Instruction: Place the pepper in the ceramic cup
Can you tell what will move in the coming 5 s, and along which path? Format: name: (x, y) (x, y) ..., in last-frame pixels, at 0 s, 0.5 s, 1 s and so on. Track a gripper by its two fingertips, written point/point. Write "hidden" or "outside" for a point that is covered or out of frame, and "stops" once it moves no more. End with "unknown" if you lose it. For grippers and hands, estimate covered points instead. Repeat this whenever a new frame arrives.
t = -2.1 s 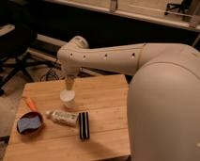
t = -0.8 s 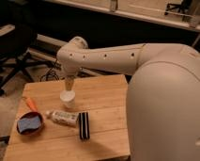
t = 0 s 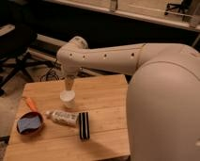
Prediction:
robot's right gripper: (67, 89)/(65, 69) (46, 83)/(41, 62) (21, 86)/(9, 67) (17, 87)/(1, 70) (21, 85)/outside (27, 79)/(1, 76) (29, 84)/(4, 84) (35, 87)/(12, 90) (40, 93)/(17, 98) (37, 96)/(14, 102) (40, 94)/(20, 100)

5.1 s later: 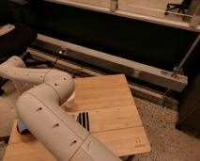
robot's right gripper: (41, 94)/(21, 100) (43, 94)/(24, 99) (35, 96)/(13, 103) (33, 97)/(11, 105) (35, 98)/(14, 105) (36, 99)/(15, 107) (35, 99)/(14, 107) (32, 102)/(13, 111) (31, 107)/(25, 110) (32, 105)/(31, 106) (41, 93)/(39, 94)

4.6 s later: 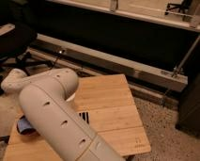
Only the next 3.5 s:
orange pepper: hidden (44, 97) (54, 94) hidden hidden hidden (65, 82) hidden
robot's right gripper: (35, 102)/(33, 103) (42, 92)/(41, 92) (49, 90)/(48, 90) (55, 80)/(54, 80) (64, 83)/(62, 83) (73, 81)/(58, 81) (73, 83)/(51, 83) (72, 86)/(51, 85)

